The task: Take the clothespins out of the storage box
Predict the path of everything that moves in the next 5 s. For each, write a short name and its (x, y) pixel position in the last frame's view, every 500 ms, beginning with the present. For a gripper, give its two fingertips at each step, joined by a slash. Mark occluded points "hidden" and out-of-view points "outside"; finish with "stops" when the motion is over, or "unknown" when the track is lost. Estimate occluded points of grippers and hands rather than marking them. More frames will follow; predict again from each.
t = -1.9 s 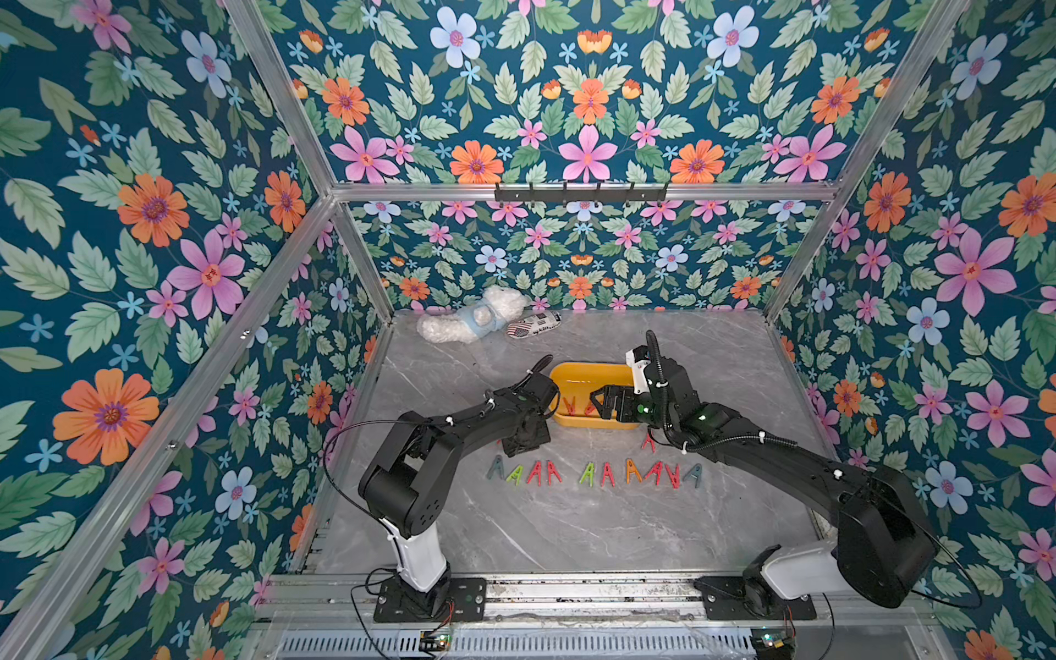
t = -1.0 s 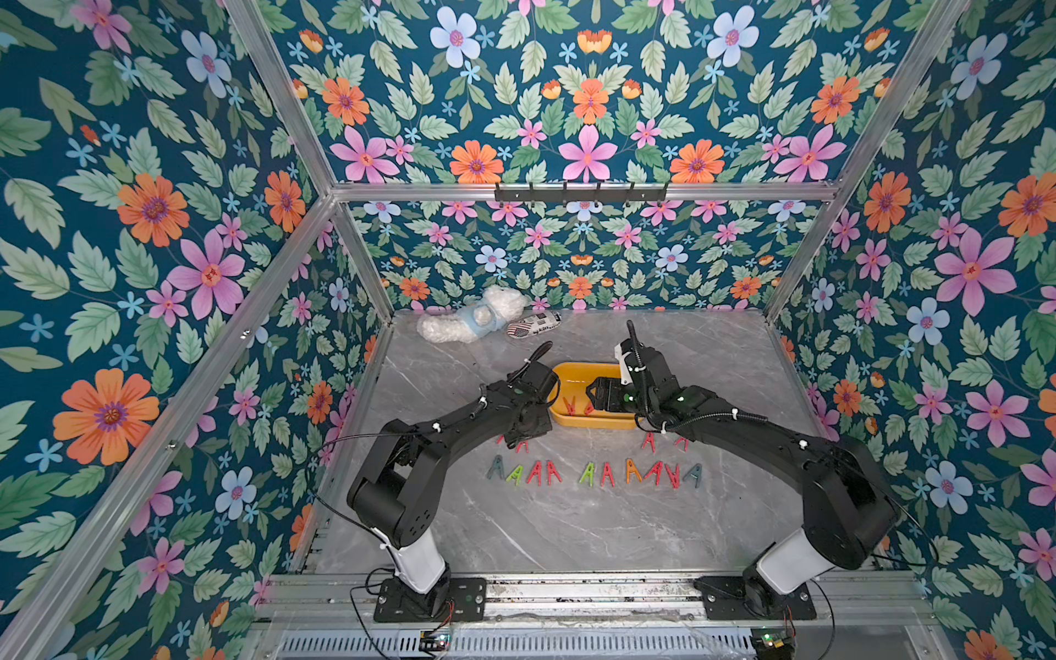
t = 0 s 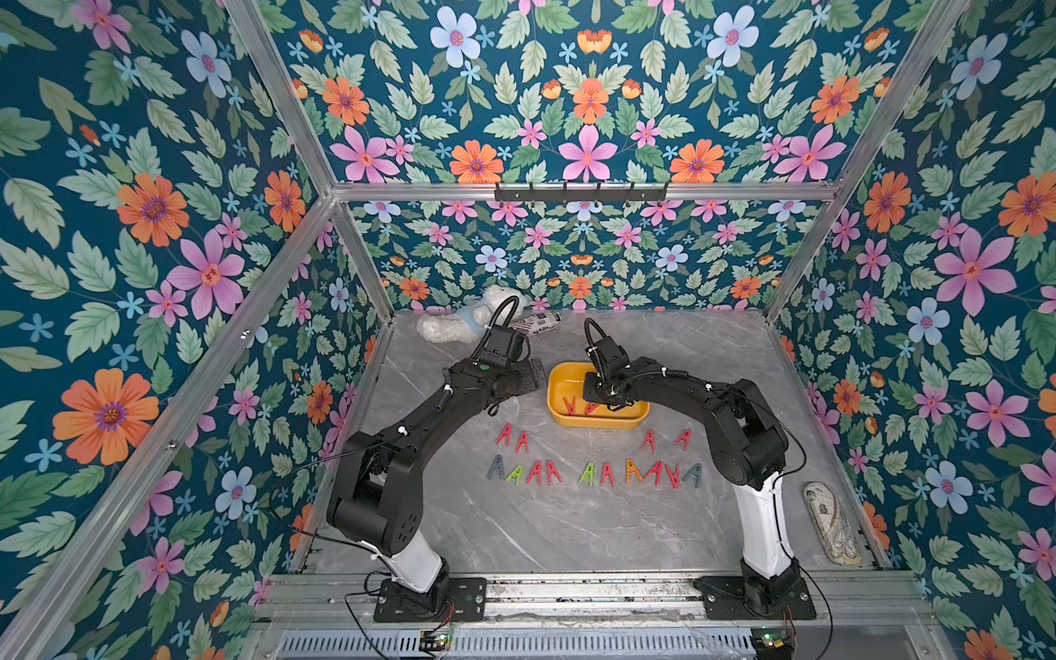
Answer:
red clothespin: (591, 408) (593, 405) (598, 399) (612, 408) (625, 435) (627, 449) stops
robot's left gripper: (505, 387)/(541, 376) (503, 383)/(539, 372) (503, 387)/(539, 375) (512, 385)/(547, 374) (524, 389)/(559, 379) (525, 390)/(560, 381) (524, 390)/(559, 381) (528, 388)/(563, 379) (545, 384)/(575, 380) (539, 390)/(558, 387) (545, 395)/(553, 394)
robot's right gripper: (584, 392)/(596, 395) (588, 395)/(591, 396) (594, 383)/(594, 383) (608, 383)/(608, 383) (623, 418)/(624, 418) (623, 432)/(623, 432) (622, 435)/(622, 436) (618, 425)/(625, 427) (619, 408)/(636, 412) (608, 392)/(644, 400) (610, 391)/(645, 400)

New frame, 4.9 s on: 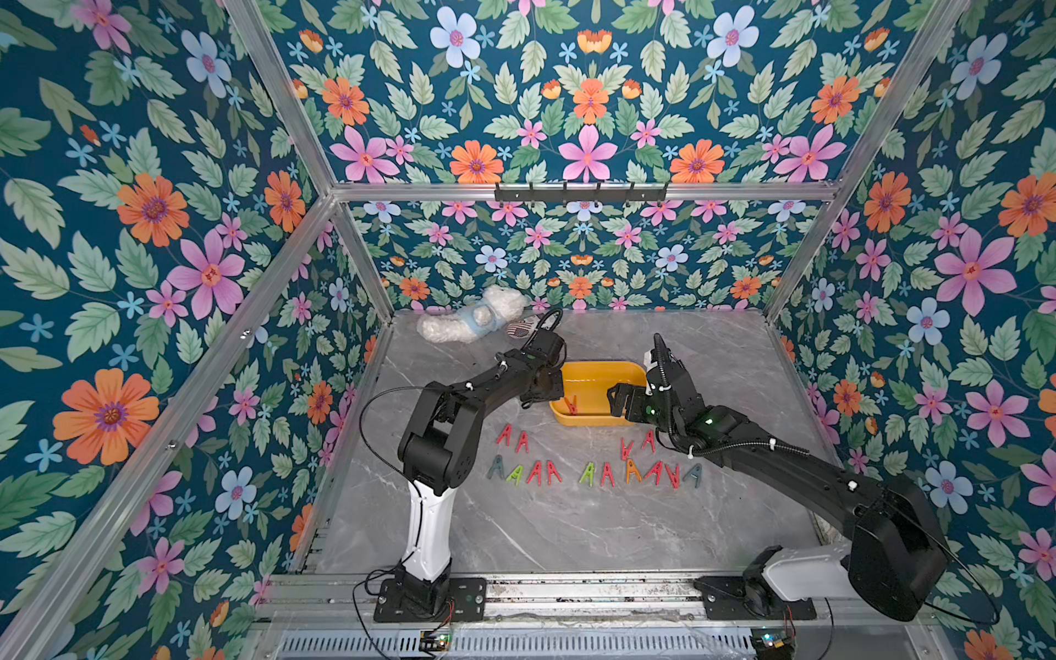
red clothespin: (571, 404) (566, 401) (559, 399) (553, 397) (546, 398) stops
robot's left gripper: (544, 394)/(555, 393) (549, 390)/(551, 390) (547, 396)/(548, 395) (553, 401)/(554, 400) (541, 401)/(543, 401) (535, 399)/(539, 398) (526, 385)/(544, 380) (529, 376)/(546, 372) (552, 379)/(563, 380) (550, 383)/(558, 384) (552, 388)/(554, 388)
robot's right gripper: (609, 390)/(644, 399) (612, 393)/(647, 402) (614, 388)/(647, 398) (614, 385)/(647, 396) (609, 383)/(642, 393) (594, 381)/(627, 390) (577, 377)/(603, 383) (572, 377)/(596, 384) (590, 379)/(621, 391) stops

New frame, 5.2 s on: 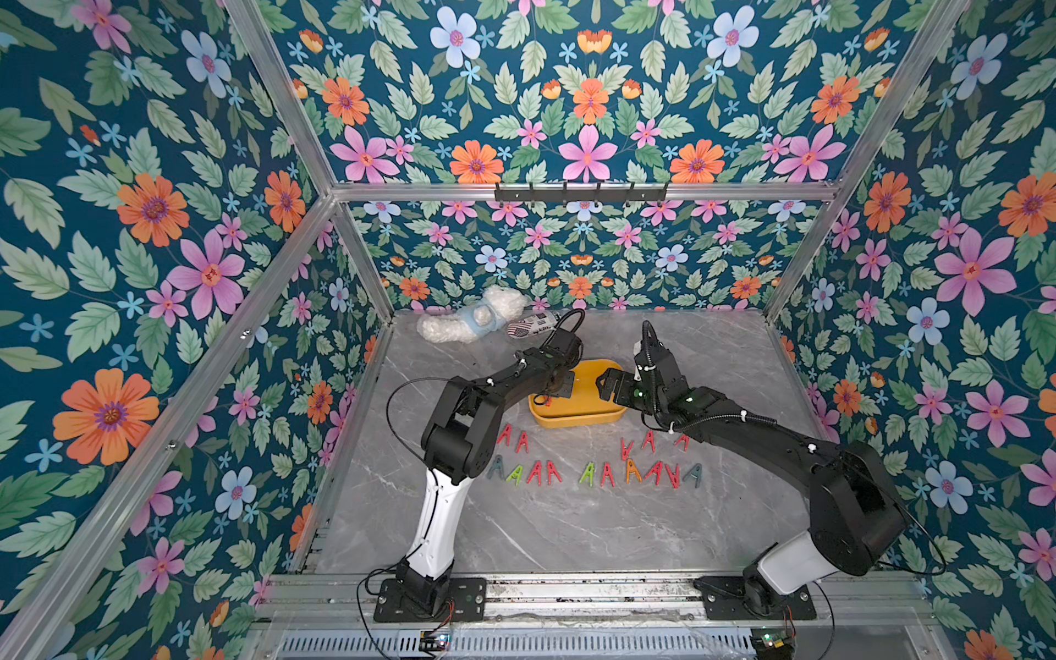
red clothespin: (544, 398) (551, 393) (559, 432) (565, 444) stops
robot's left gripper: (554, 387)/(555, 387) (559, 376)/(560, 376) (564, 417)/(565, 417) (569, 434)/(570, 434) (568, 434)/(574, 434) (553, 413)/(585, 412) (458, 400)/(497, 385) (396, 423)/(434, 402) (404, 416)/(443, 404) (410, 409)/(450, 400) (411, 409)/(451, 400)
robot's right gripper: (597, 379)/(629, 391) (600, 385)/(631, 397) (611, 398)/(642, 408) (618, 404)/(648, 414) (621, 405)/(652, 417) (641, 394)/(673, 409) (699, 397)/(736, 414) (739, 405)/(779, 426) (737, 399)/(775, 417) stops

